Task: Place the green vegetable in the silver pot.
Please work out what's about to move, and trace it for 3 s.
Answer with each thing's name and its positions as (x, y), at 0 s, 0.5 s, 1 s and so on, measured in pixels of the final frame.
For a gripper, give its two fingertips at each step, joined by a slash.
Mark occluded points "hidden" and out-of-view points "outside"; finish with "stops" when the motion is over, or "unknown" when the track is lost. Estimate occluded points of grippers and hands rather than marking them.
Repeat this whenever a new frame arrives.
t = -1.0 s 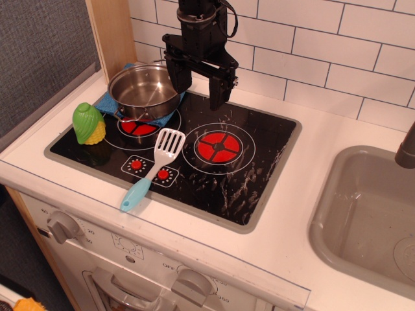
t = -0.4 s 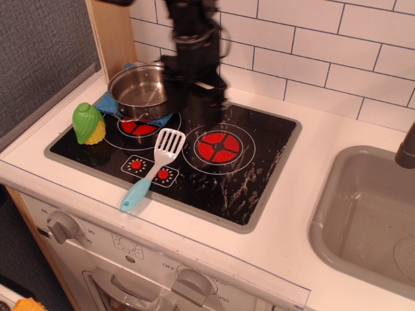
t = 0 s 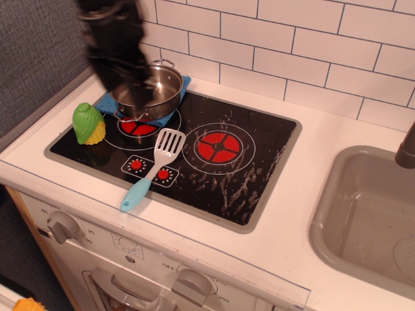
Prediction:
green and yellow toy corn: (89, 124) (89, 124) (88, 124) (89, 100) (102, 65) (144, 83) (154, 88)
black robot gripper: (112, 89)/(142, 107) (74, 105)/(103, 121) (65, 114)/(94, 129) (70, 94)/(98, 105) (86, 63)/(113, 72) (129, 79)/(153, 88) (135, 83)/(165, 95)

